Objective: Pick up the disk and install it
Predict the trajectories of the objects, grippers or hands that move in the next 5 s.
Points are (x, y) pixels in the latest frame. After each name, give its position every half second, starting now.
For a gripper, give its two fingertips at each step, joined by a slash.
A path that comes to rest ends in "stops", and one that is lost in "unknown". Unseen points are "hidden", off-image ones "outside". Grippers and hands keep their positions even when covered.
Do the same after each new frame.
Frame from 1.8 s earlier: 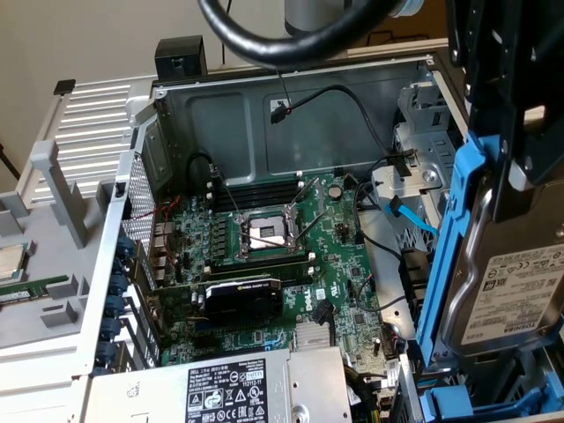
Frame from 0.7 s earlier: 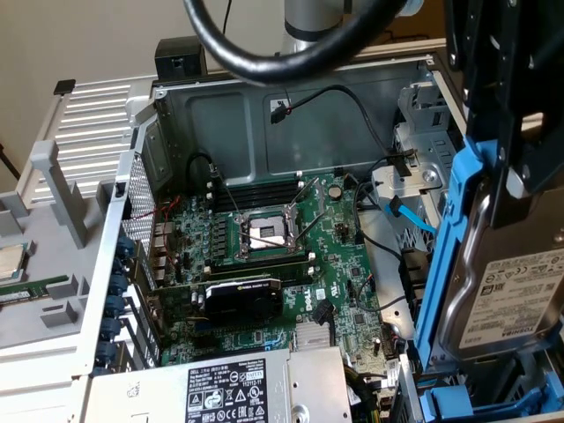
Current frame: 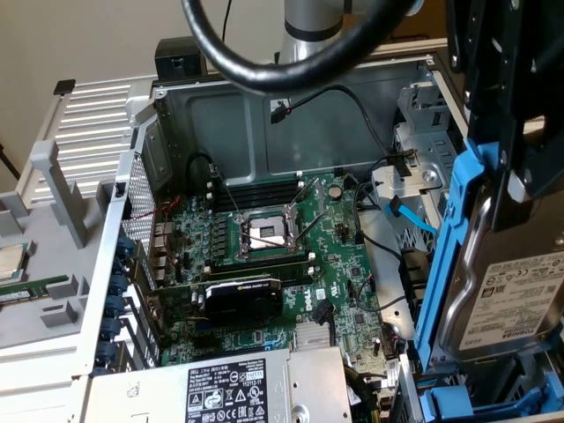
hard disk in blue caddy: (509, 255) (507, 256) (506, 258) (506, 260) (505, 262) (505, 264) (505, 266) (505, 267) stops
black two-finger gripper: (510, 227)/(497, 201) (509, 230)/(496, 203) (507, 232)/(495, 205) (506, 234)/(493, 208) (506, 238)/(493, 211) (506, 240)/(493, 214) (505, 242)/(493, 216) (504, 244)/(492, 218) (503, 246)/(491, 220) stops

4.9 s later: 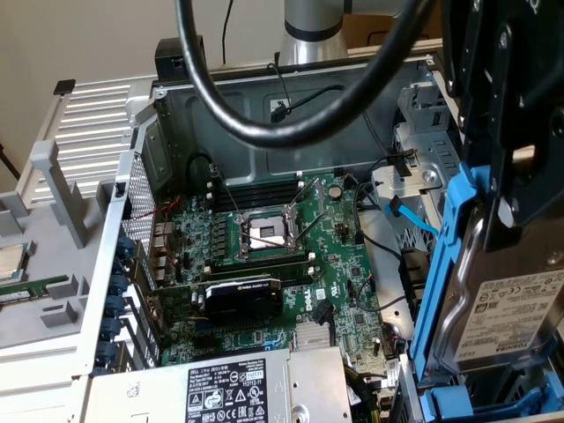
black two-finger gripper: (502, 249)/(490, 222) (502, 250)/(489, 224) (501, 251)/(489, 225) (500, 252)/(488, 226) (500, 253)/(487, 226) (500, 254)/(487, 227) (500, 255)/(487, 229) (499, 257)/(487, 230) stops

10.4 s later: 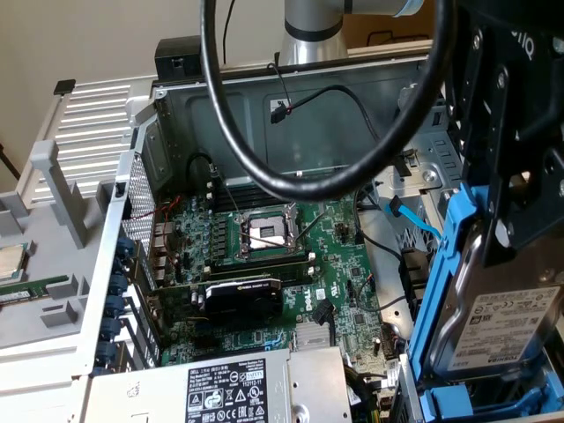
hard disk in blue caddy: (501, 282) (501, 282) (501, 282) (486, 326) (470, 370) stops
black two-finger gripper: (499, 264)/(486, 238) (499, 264)/(486, 238) (499, 264)/(486, 238) (500, 266)/(479, 224) (502, 268)/(473, 210) (506, 267)/(477, 209) (509, 267)/(480, 209) (513, 266)/(484, 208) stops

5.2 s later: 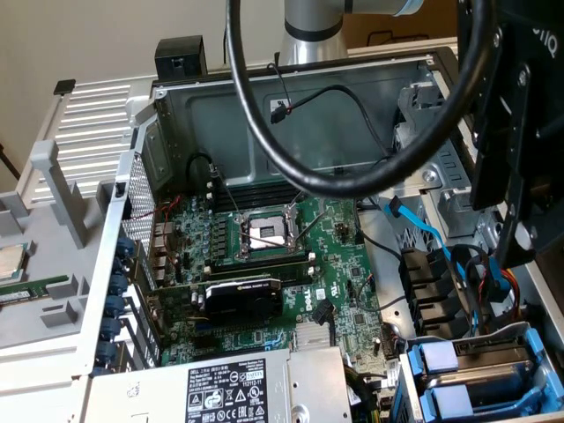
black two-finger gripper: (516, 265)/(487, 208) (522, 265)/(493, 207) (532, 263)/(502, 206) (545, 262)/(515, 204) (561, 259)/(530, 202) (562, 257)/(548, 201) (562, 253)/(556, 201) (562, 246)/(552, 203) (562, 239)/(548, 205) (562, 234)/(546, 206) (562, 231)/(546, 208)

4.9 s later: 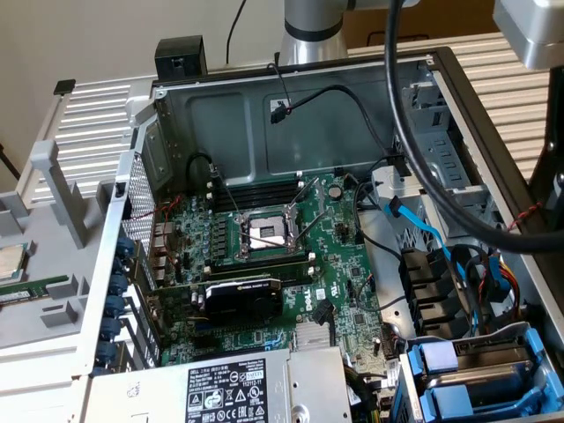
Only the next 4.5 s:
black two-finger gripper: (562, 231)/(546, 208) (559, 230)/(545, 207) (558, 229)/(544, 207) (558, 229)/(544, 207) (558, 229)/(544, 207) (557, 230)/(544, 208) (557, 230)/(544, 208) (553, 229)/(542, 209) stops

